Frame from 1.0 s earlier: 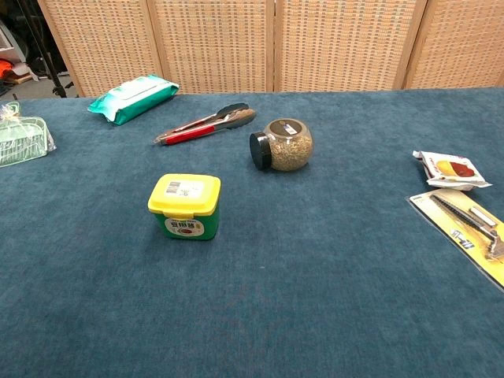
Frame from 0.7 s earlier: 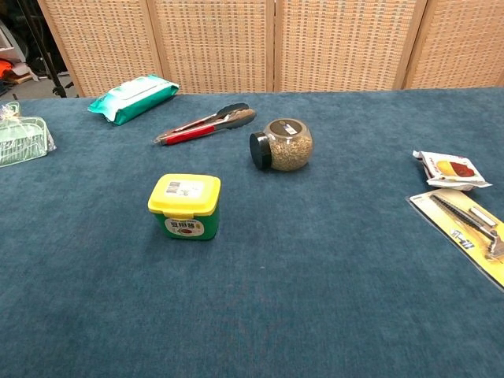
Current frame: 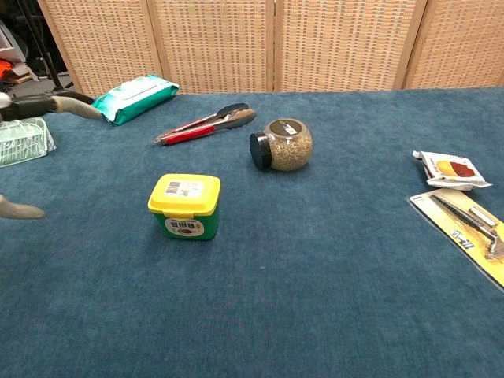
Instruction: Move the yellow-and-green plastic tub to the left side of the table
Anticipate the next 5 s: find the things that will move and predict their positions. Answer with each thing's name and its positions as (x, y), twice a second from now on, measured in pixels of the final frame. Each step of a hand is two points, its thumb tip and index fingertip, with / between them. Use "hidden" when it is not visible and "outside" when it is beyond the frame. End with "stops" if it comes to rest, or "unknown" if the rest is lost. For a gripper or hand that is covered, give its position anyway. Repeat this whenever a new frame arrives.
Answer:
yellow-and-green plastic tub: (185, 206) (185, 206) (172, 213) (54, 179) hidden hidden hidden hidden hidden (0, 200) (0, 211)
five-fingered robot hand: (43, 213)/(101, 117) (180, 250)/(220, 169) (193, 235)/(209, 195) (66, 203)/(94, 164) outside (0, 256)/(21, 183) outside outside outside outside outside

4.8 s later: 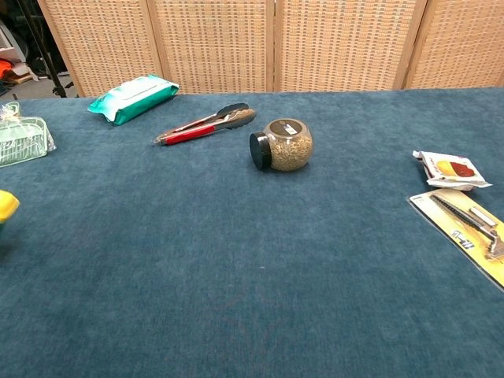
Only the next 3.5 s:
yellow-and-green plastic tub: (0, 210) (0, 212) (0, 213) (0, 213) (0, 213) (0, 211) (0, 223) (0, 246)

